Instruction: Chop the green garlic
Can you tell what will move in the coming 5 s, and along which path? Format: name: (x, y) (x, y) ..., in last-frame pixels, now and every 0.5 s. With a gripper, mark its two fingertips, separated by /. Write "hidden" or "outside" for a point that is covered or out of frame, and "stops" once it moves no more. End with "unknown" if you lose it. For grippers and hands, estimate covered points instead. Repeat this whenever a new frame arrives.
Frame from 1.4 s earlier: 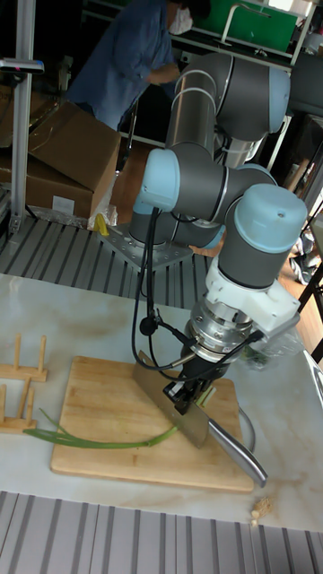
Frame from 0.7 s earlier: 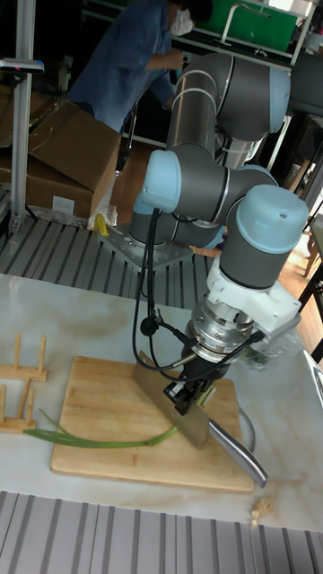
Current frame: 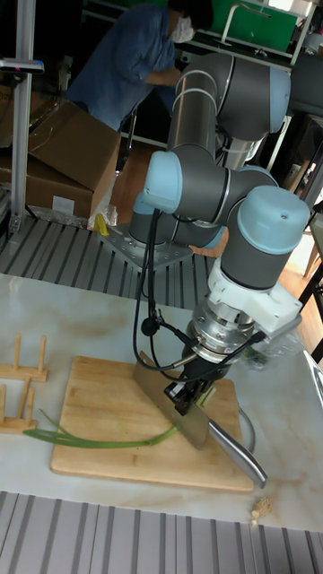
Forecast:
steel cleaver: (194, 418) (196, 418) (198, 417) (199, 417) (204, 416) (209, 415) (211, 415) (211, 415) stops
green garlic stalk: (103, 439) (105, 438) (107, 438) (108, 438) (113, 438) (119, 438) (120, 438) (120, 438) (120, 438) (122, 439) (125, 441)
black robot gripper: (181, 413)/(185, 410) (183, 412)/(187, 410) (185, 412)/(189, 409) (186, 412)/(190, 409) (191, 410)/(195, 408) (196, 409)/(200, 407) (197, 409)/(201, 407) (198, 409)/(202, 407) (198, 409)/(202, 407) (200, 410)/(204, 407) (201, 410)/(205, 408)

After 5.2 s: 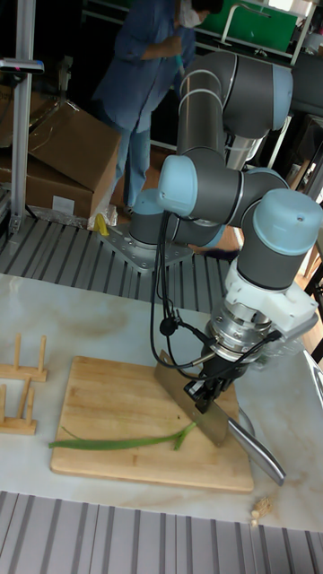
steel cleaver: (214, 416) (214, 417) (214, 419) (213, 419) (213, 419) (211, 418) (209, 413) (209, 407) (209, 401) (206, 402) (202, 406)
green garlic stalk: (125, 441) (125, 444) (124, 446) (124, 448) (124, 448) (123, 452) stops
black robot gripper: (201, 411)/(205, 408) (200, 412)/(204, 409) (200, 413)/(204, 411) (200, 414)/(204, 411) (200, 414)/(204, 411) (197, 412)/(201, 410) (196, 408)/(200, 405) (196, 401)/(200, 399) (196, 395)/(200, 392) (194, 395)/(198, 393) (191, 399)/(195, 396)

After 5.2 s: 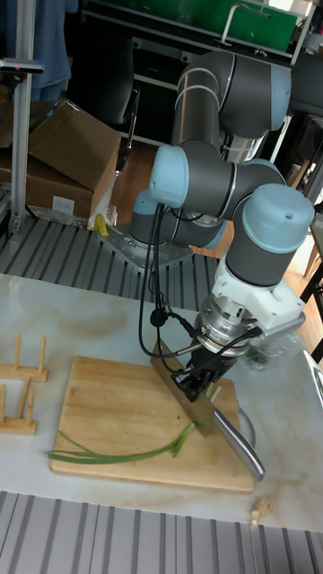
steel cleaver: (201, 407) (201, 408) (206, 408) (211, 407) (216, 407) (218, 408) (221, 409) (222, 409) (222, 407) (222, 406) (222, 402)
black robot gripper: (190, 400)/(194, 397) (191, 401)/(195, 399) (195, 401)/(199, 398) (200, 400)/(204, 397) (204, 400)/(208, 398) (206, 402)/(210, 399) (208, 403)/(212, 401) (209, 403)/(213, 401) (209, 402)/(213, 399) (209, 401)/(213, 398) (210, 398)/(214, 395)

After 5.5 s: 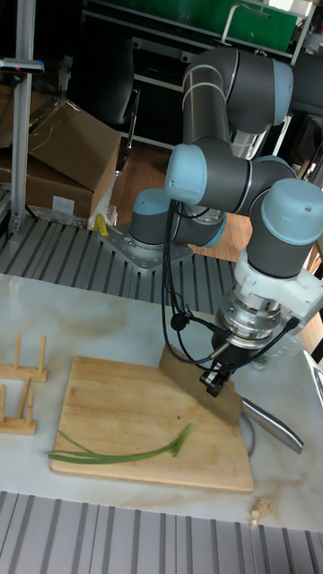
steel cleaver: (223, 398) (221, 397) (220, 396) (219, 395) (215, 396) (211, 396) (212, 394) (214, 390) (215, 387) (214, 385) (213, 383)
black robot gripper: (211, 394)/(215, 392) (214, 396)/(217, 393) (217, 398)/(219, 395) (219, 400)/(221, 396) (217, 400)/(219, 396) (215, 400)/(217, 396) (218, 398)/(218, 394) (219, 394)/(219, 390) (220, 391)/(219, 387) (220, 388)/(218, 384) (219, 385)/(217, 381)

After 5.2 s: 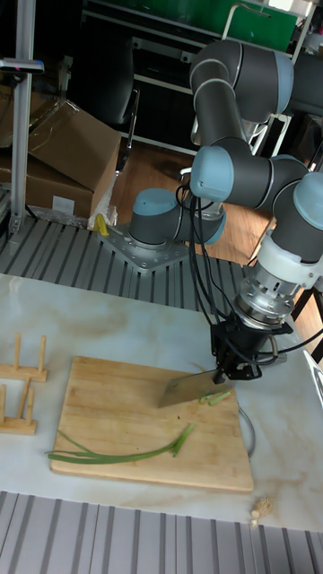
steel cleaver: (213, 382) (210, 381) (209, 382) (211, 387) (221, 397) (223, 398) (222, 397) (221, 395) (219, 392) (218, 389) (218, 386)
black robot gripper: (219, 383)/(217, 380) (216, 382)/(214, 379) (214, 383)/(212, 380) (217, 388)/(215, 385) (228, 396)/(225, 393) (229, 397)/(227, 394) (228, 396)/(225, 393) (226, 394)/(224, 391) (225, 391)/(222, 389) (223, 389)/(221, 386) (222, 385)/(220, 383)

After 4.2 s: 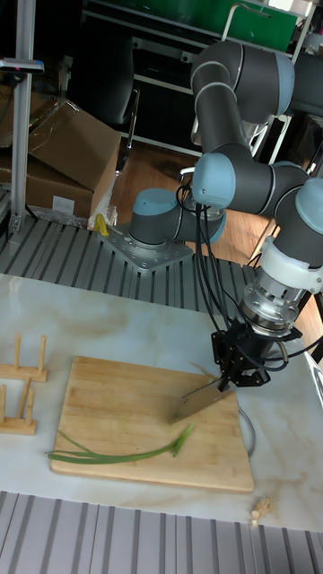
steel cleaver: (219, 391) (218, 388) (217, 384) (217, 380) (217, 370) (217, 360) (215, 360) (210, 377) (206, 394) (199, 410) (190, 428)
black robot gripper: (224, 390)/(222, 388) (223, 387)/(220, 385) (222, 384)/(219, 382) (221, 381)/(219, 378) (220, 372)/(219, 369) (218, 363)/(219, 360) (214, 364)/(216, 360) (205, 377)/(207, 374) (196, 391)/(199, 388) (187, 406)/(191, 403) (178, 422)/(183, 419)

